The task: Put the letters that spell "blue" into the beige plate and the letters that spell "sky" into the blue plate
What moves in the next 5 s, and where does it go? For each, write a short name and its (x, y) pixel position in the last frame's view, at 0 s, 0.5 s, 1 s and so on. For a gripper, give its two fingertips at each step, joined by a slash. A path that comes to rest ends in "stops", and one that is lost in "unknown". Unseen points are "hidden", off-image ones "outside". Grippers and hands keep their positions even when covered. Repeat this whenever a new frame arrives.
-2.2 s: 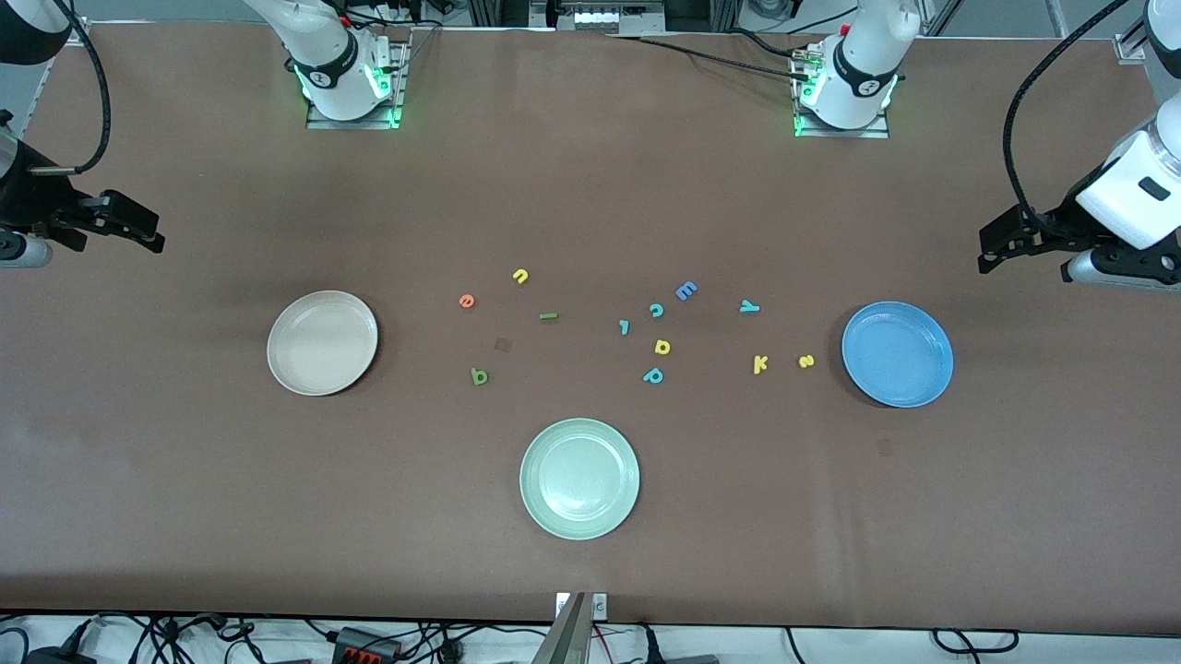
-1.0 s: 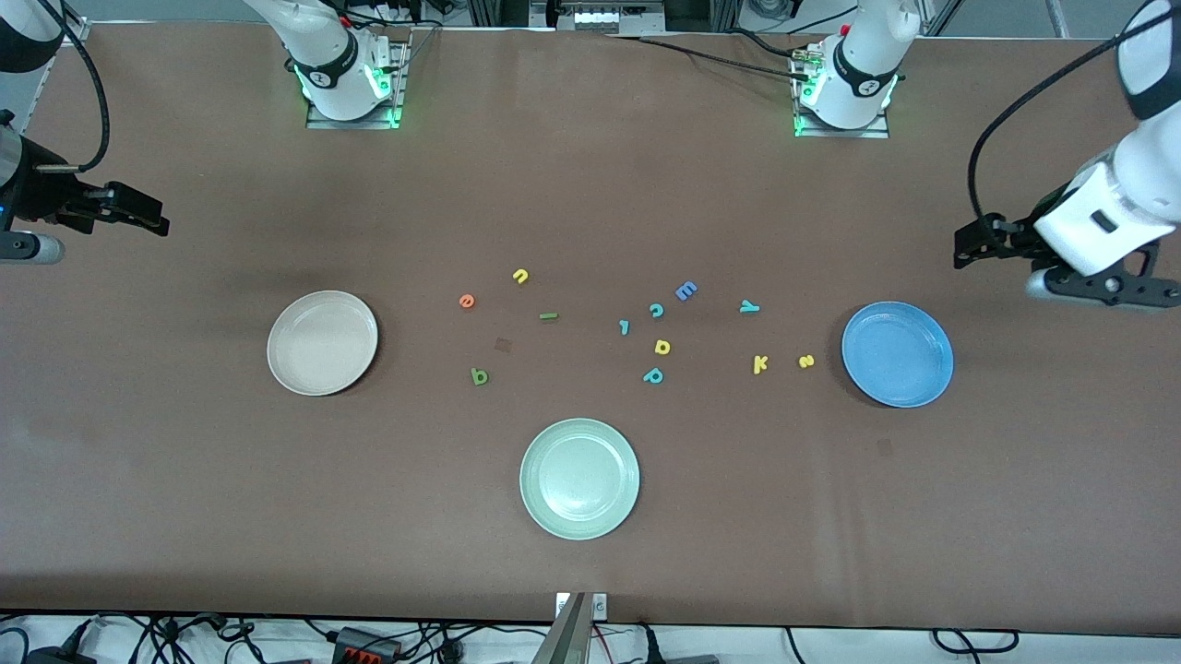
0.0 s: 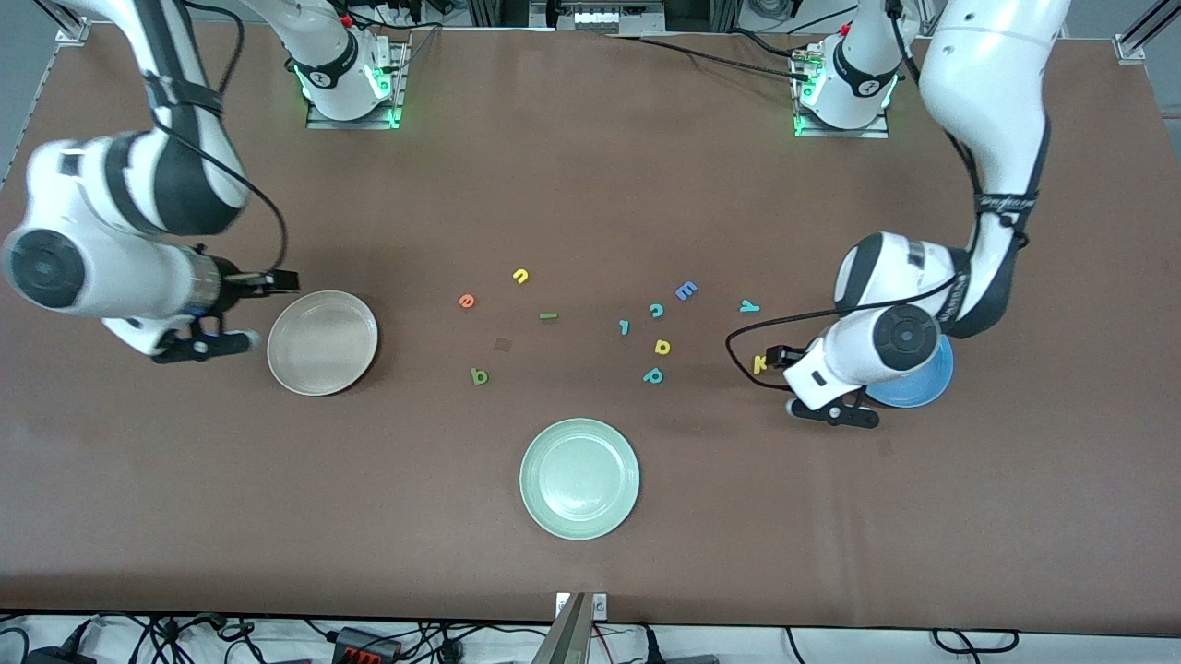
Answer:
yellow letter k: (760, 363) hidden hidden hidden hidden hidden hidden hidden (893, 365) hidden hidden
robot's left gripper: (777, 363)/(828, 371) (732, 363)/(781, 367) (748, 367)/(781, 369) (758, 368)/(770, 369) (801, 365)/(814, 366) (880, 360)/(893, 362) (852, 355)/(890, 361) (780, 351)/(829, 356) (781, 358)/(828, 362) (789, 360)/(813, 362) (810, 357)/(824, 358)
robot's right gripper: (236, 296)/(293, 288) (332, 311)/(384, 301) (402, 300)/(450, 301) (429, 295)/(467, 300) (446, 298)/(477, 301) (452, 300)/(475, 302) (457, 303)/(471, 305) (376, 345)/(391, 347) (306, 343)/(322, 343) (329, 326)/(379, 329) (455, 278)/(500, 292)

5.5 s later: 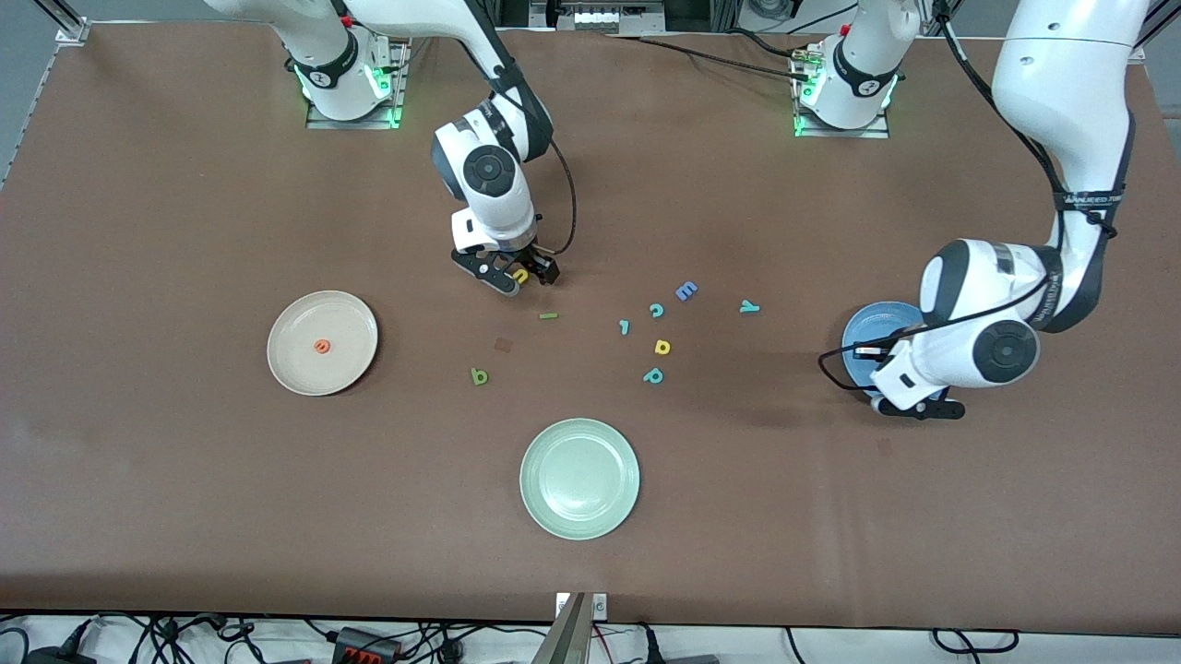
yellow letter u: (520, 277) hidden hidden hidden (520, 277) (468, 310) hidden hidden hidden hidden (341, 343)
teal letter y: (749, 306) (749, 306) hidden hidden hidden hidden hidden hidden hidden (915, 358) (915, 358)
robot's left gripper: (866, 352)/(881, 352) (861, 344)/(895, 347) (766, 324)/(813, 324) (730, 308)/(776, 312) (738, 307)/(763, 311) (757, 310)/(774, 312) (855, 327)/(875, 330) (902, 348)/(922, 355) (895, 348)/(944, 365) (940, 340)/(1001, 353) (1013, 284)/(1087, 295)
robot's right gripper: (505, 258)/(543, 281) (495, 270)/(527, 294) (501, 268)/(531, 292) (511, 269)/(533, 287) (521, 274)/(530, 281) (484, 303)/(494, 310) (343, 337)/(356, 341) (325, 336)/(338, 339) (320, 337)/(353, 343) (410, 336)/(459, 342) (473, 319)/(520, 302)

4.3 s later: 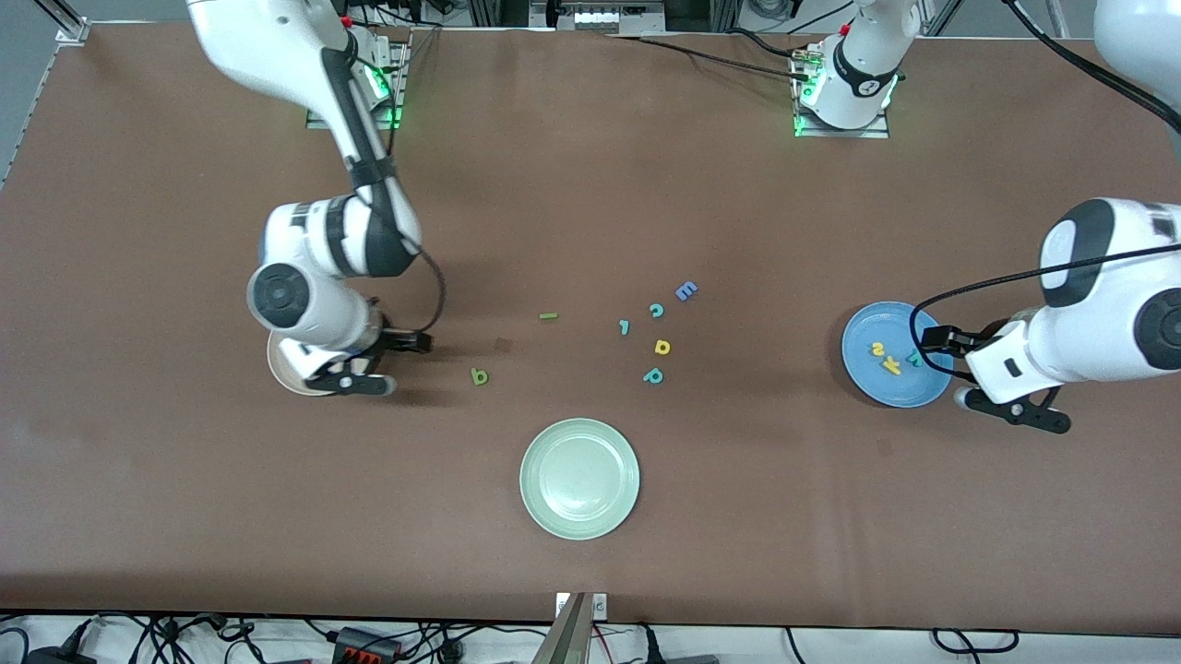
robot's left gripper: (927, 346)/(985, 362) (989, 298)/(1058, 310) (1014, 278)/(1092, 287) (1015, 266)/(1092, 270) (1012, 257)/(1089, 262) (1012, 260)/(1090, 267) stops
robot's right gripper: (365, 345)/(415, 349) (457, 321)/(507, 317) (502, 314)/(535, 280) (531, 331)/(540, 286) (545, 331)/(549, 288) (545, 339)/(548, 303) (558, 318)/(558, 310) (539, 324)/(540, 316) (434, 321)/(436, 313) (348, 328)/(352, 320) (341, 337)/(344, 328)

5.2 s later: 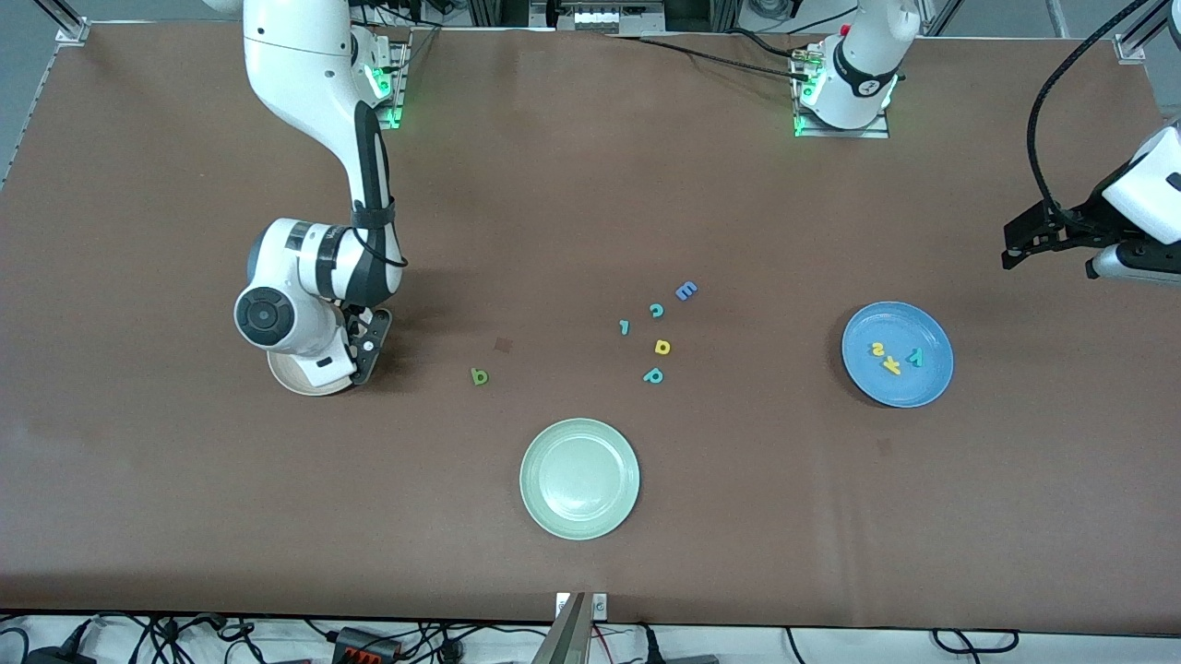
robot's right gripper: (350, 341)/(353, 333) (332, 346)/(347, 315) (313, 372)/(344, 327) (380, 387)/(425, 361) (403, 371)/(453, 368) (431, 357)/(480, 355) (448, 369)/(492, 362) (457, 374)/(487, 367) (465, 376)/(493, 369) stops

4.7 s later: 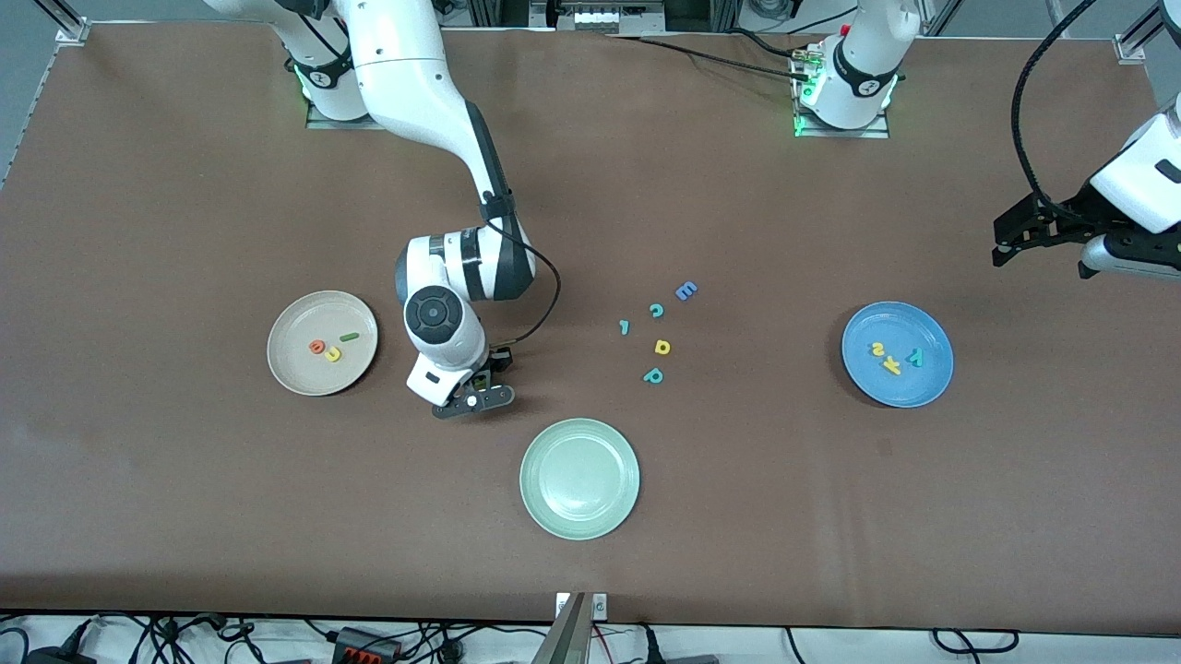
green letter b: (480, 376) (480, 376) (480, 376) hidden hidden hidden hidden hidden (306, 323) stops
robot's right gripper: (469, 379)/(488, 374) (472, 379)/(486, 375) (446, 372)/(461, 369) (378, 351)/(393, 348) (337, 328)/(351, 324) (307, 322)/(320, 317) (287, 336)/(325, 320) (268, 374)/(317, 354) (303, 393)/(353, 381) (290, 365)/(347, 363) (155, 333)/(217, 336)

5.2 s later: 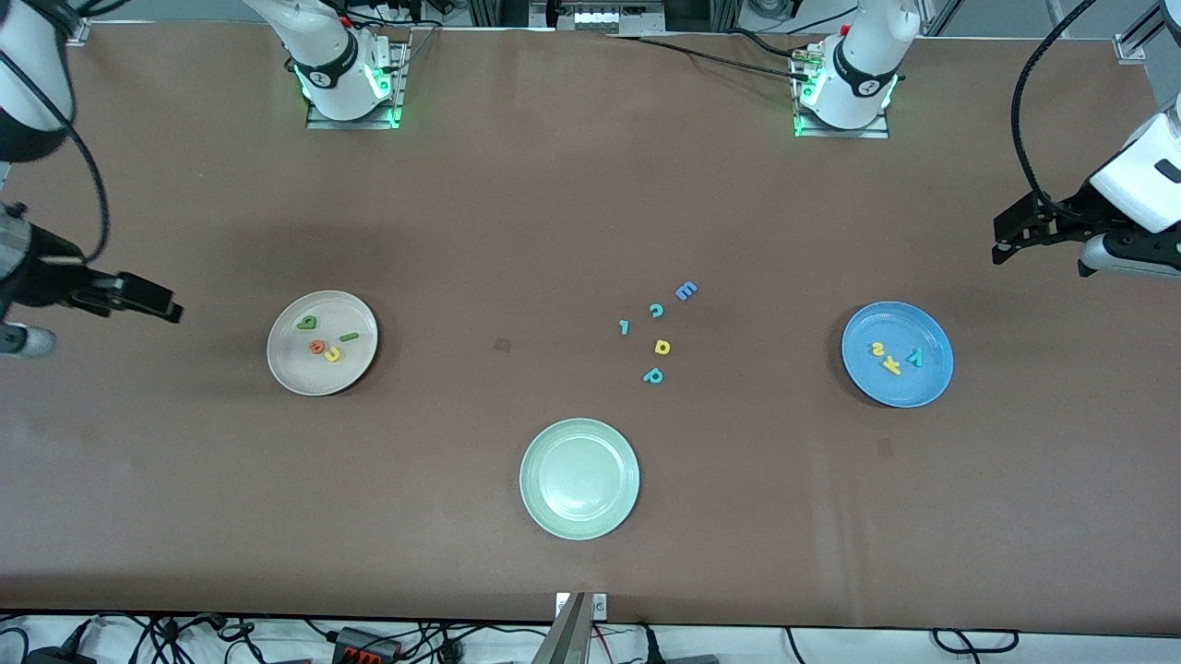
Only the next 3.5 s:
robot's right gripper: (112, 310)/(176, 316) (46, 266)/(120, 273) (64, 261)/(135, 267) (71, 248)/(143, 250) (76, 250)/(151, 249) (75, 249)/(150, 249) (66, 248)/(141, 250) (65, 248)/(139, 250)

